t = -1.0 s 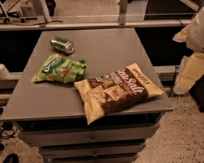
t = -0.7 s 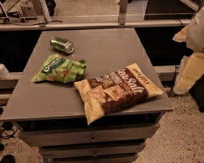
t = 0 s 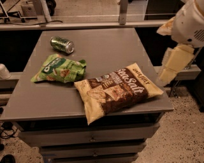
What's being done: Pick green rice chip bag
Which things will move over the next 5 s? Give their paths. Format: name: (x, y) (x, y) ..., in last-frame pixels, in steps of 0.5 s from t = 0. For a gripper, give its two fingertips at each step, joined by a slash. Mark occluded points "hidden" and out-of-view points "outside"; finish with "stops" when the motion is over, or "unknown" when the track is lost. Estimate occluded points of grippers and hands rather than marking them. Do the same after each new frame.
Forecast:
green rice chip bag: (60, 69) (60, 69) (60, 69) (60, 69) (60, 69) (60, 69) (60, 69) (60, 69) (59, 69) (57, 70) (55, 71)
robot gripper: (160, 83)/(158, 32) (121, 75)/(125, 25) (96, 72)/(106, 22) (82, 74)/(95, 25) (75, 77)/(89, 31) (67, 78)/(82, 36) (60, 80)/(75, 43) (56, 83)/(69, 50) (55, 85)/(67, 55) (54, 78)/(61, 61) (53, 75)/(58, 65)

